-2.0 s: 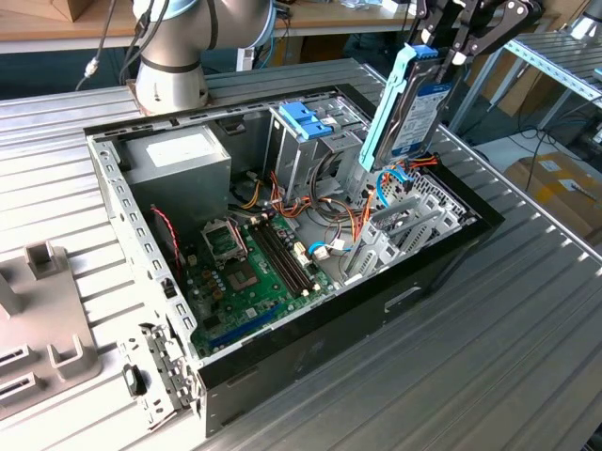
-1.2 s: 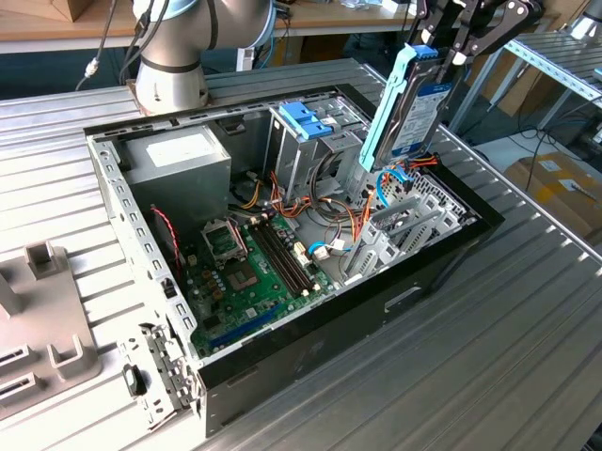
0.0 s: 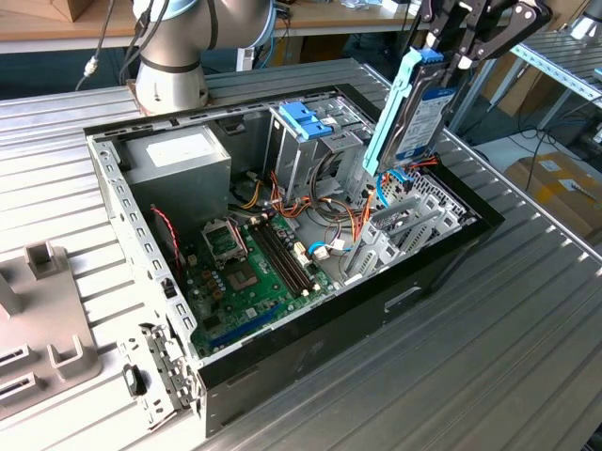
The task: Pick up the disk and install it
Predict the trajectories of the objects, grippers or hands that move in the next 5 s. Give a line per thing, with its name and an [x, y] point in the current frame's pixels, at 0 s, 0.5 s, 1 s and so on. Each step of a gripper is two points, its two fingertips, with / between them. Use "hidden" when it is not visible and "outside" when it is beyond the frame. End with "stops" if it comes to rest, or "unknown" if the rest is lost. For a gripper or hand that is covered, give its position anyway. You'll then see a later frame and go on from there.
hard disk in blue caddy: [417, 111] [418, 112] [420, 114] [421, 116] [423, 117] [425, 119] [427, 121] [429, 123] [432, 125] [440, 133] [444, 137]
gripper: [434, 71]/[450, 83] [435, 72]/[451, 84] [435, 72]/[451, 85] [439, 75]/[455, 88] [445, 80]/[461, 92] [445, 80]/[462, 93] [446, 80]/[462, 93] [446, 80]/[462, 93] [449, 83]/[466, 96] [457, 89]/[475, 102] [465, 95]/[483, 109]

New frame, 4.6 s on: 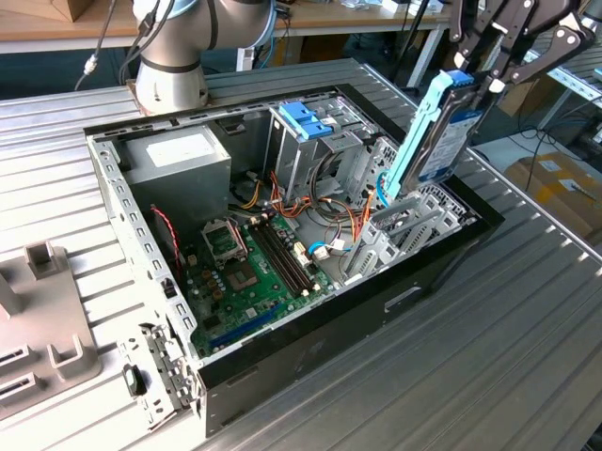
hard disk in blue caddy: [441, 134] [444, 138] [447, 140] [448, 142] [446, 148] [442, 152] [437, 157] [433, 162] [430, 166] stops
gripper: [459, 91]/[477, 104] [466, 96]/[483, 109] [466, 96]/[484, 109] [468, 98]/[486, 112] [466, 104]/[484, 117] [460, 111]/[477, 124] [458, 113]/[476, 127] [452, 121]/[469, 135] [449, 125]/[466, 139] stops

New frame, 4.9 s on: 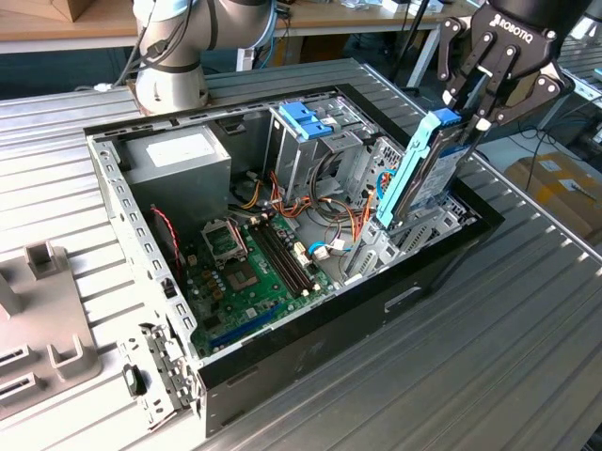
hard disk in blue caddy: [430, 166] [428, 170] [426, 174] [423, 179] [421, 184] [418, 189] [413, 197] [409, 204] [404, 212] [401, 217] [399, 221]
gripper: [449, 126]/[466, 139] [447, 129]/[464, 143] [445, 133]/[461, 147] [442, 140]/[458, 153] [438, 146]/[454, 159] [434, 153]/[450, 166] [429, 161]/[444, 175] [426, 168]/[440, 181] [421, 175]/[435, 188] [415, 185]/[429, 199] [413, 190]/[426, 203]

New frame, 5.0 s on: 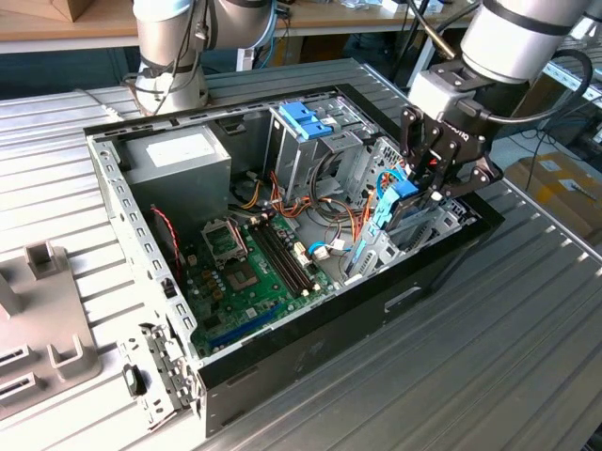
hard disk in blue caddy: [399, 221] [397, 223] [393, 230] [388, 240] stops

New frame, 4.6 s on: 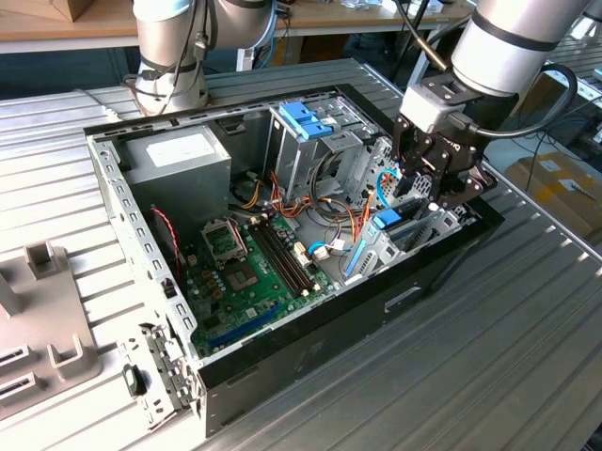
gripper: [404, 193]/[424, 213] [404, 193]/[424, 212] [406, 189]/[426, 209] [409, 184]/[430, 204] [410, 181]/[431, 201] [409, 177]/[430, 197] [409, 171]/[430, 190] [407, 173]/[427, 192] stops

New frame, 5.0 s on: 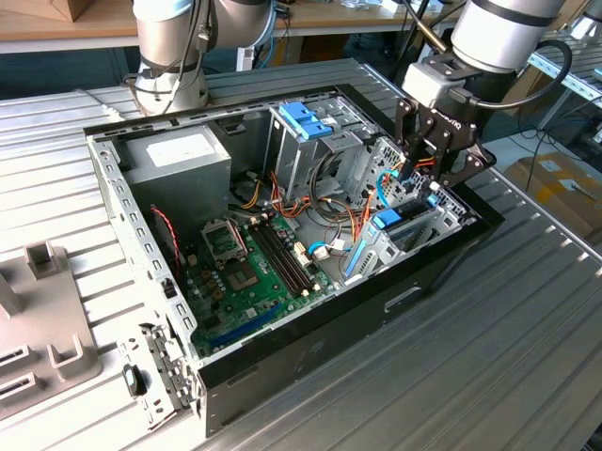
gripper: [407, 176]/[426, 194] [413, 184]/[418, 188] [414, 185]/[417, 188] [414, 185]/[417, 188] [415, 185]/[418, 187] [416, 185]/[420, 188] [415, 186]/[419, 189] [414, 186]/[417, 189] [414, 190]/[417, 193] stops

